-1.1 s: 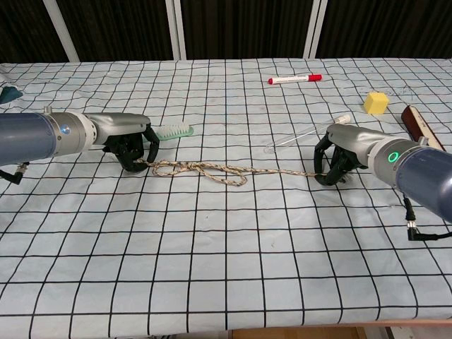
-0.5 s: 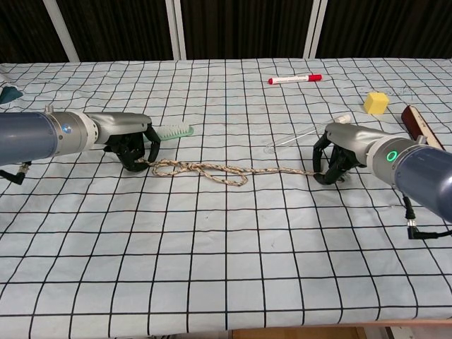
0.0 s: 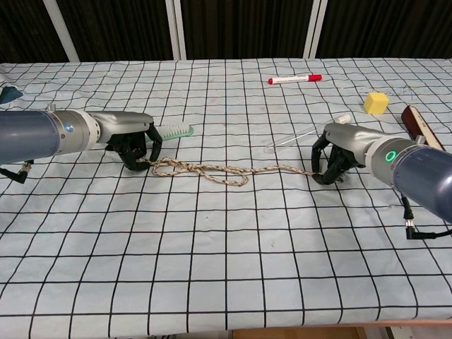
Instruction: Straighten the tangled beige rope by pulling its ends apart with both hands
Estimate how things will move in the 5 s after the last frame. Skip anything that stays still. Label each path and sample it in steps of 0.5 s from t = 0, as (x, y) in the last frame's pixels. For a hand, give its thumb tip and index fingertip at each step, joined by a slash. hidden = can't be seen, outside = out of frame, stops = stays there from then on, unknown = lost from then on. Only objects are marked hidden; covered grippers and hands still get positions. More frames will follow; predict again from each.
beige rope: (219, 169) (221, 167) (226, 131) (246, 109) (265, 116) (264, 130) (263, 136) (263, 138) stops
left robot hand: (148, 166)/(153, 160) (148, 160)/(153, 155) (143, 132)/(147, 128) (109, 100)/(114, 95) (85, 99)/(89, 94) (77, 113)/(81, 108) (78, 128)/(83, 124) (79, 131)/(91, 112) (73, 126)/(97, 81) outside outside
right robot hand: (314, 177)/(316, 172) (319, 167)/(321, 162) (345, 133)/(347, 127) (388, 112)/(389, 107) outside outside outside outside outside outside outside

